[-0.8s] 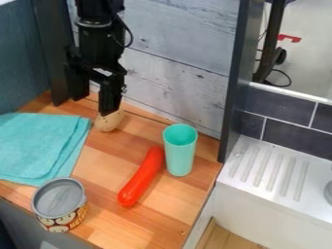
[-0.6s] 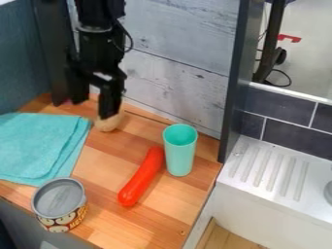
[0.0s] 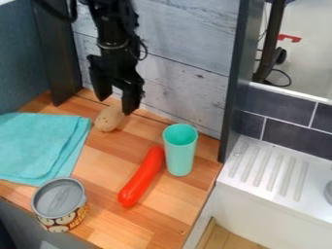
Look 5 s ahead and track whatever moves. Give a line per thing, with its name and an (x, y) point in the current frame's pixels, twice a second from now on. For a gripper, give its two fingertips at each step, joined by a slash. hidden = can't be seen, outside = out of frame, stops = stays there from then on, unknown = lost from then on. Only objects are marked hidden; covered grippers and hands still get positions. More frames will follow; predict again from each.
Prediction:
tan toy potato: (109, 118) (109, 118) (109, 118) (109, 118) (112, 119) (99, 104) (113, 141) (123, 187) (136, 214) (149, 233) (152, 234)
black robot gripper: (103, 99)/(129, 113) (109, 104)/(135, 115) (101, 110)/(127, 120) (95, 116)/(121, 126) (100, 121)/(121, 129) (88, 106)/(109, 114) (100, 142)/(122, 157) (108, 185)/(129, 208) (122, 210)/(140, 233) (135, 227)/(153, 247) (129, 216)/(153, 239)

